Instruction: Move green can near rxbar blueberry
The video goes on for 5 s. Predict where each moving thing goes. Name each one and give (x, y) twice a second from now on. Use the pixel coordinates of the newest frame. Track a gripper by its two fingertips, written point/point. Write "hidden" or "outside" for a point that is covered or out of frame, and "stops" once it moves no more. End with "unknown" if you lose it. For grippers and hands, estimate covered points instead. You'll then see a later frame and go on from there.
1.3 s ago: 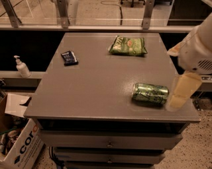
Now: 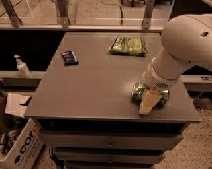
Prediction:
green can: (150, 94) (149, 90) (147, 87) (145, 83) (143, 77) (134, 69) (120, 62) (106, 58) (95, 56) (91, 58) (88, 60)
robot gripper with yellow fingers: (143, 113)/(143, 76) (142, 106)/(143, 78) (140, 100)/(142, 79) (139, 94)/(141, 78) (137, 88)/(140, 73) (128, 81)/(131, 65) (114, 73)/(118, 58) (101, 68)/(104, 54) (90, 66)/(93, 52) (86, 68)/(88, 54) (84, 69)/(86, 56)

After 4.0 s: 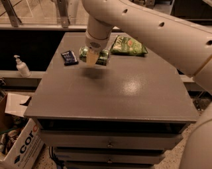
green can: (95, 56) (91, 58) (88, 60) (87, 61) (88, 60) stops
robot gripper with yellow fingers: (90, 66)/(93, 52) (86, 68)/(88, 54) (84, 69)/(86, 56) (83, 70)/(85, 57) (84, 70)/(85, 56) (85, 69)/(86, 56) (84, 73)/(86, 52) (84, 77)/(88, 48) (89, 76)/(92, 47) (97, 75)/(104, 47) (107, 76)/(112, 48)

